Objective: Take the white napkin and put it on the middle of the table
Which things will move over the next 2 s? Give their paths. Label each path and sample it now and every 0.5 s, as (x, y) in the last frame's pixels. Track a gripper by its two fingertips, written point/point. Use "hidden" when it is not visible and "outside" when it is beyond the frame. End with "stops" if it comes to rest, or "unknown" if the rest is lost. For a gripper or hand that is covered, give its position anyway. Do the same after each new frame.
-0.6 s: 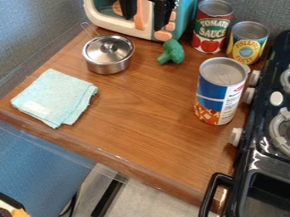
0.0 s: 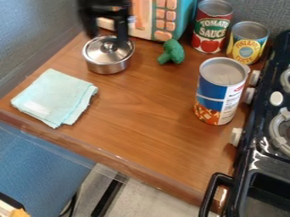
pale blue-white napkin: (54, 98) (54, 98) (54, 98) (65, 105) (82, 117)
black robot gripper: (92, 38)/(122, 46) (70, 59)/(98, 68) (47, 81)/(73, 91) (49, 97)/(75, 108) (69, 110)/(96, 121)

